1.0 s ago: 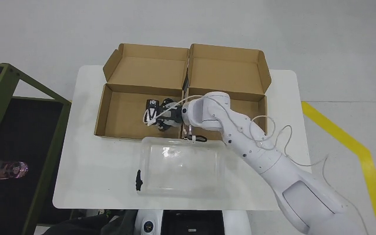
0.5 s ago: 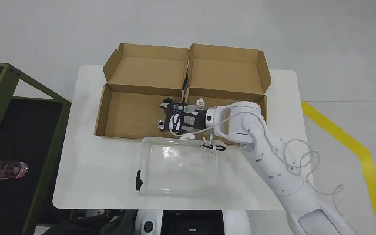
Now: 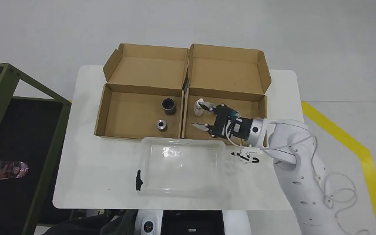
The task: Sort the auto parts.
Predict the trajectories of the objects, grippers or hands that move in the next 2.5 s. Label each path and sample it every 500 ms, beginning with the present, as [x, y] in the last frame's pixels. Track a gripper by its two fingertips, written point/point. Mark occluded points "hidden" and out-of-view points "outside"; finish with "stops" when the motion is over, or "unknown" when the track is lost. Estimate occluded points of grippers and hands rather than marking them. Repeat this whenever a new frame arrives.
robot's right gripper: [192, 126]/[199, 104] [233, 121]/[246, 102] [263, 127]/[279, 111] [269, 139]/[302, 113] stops

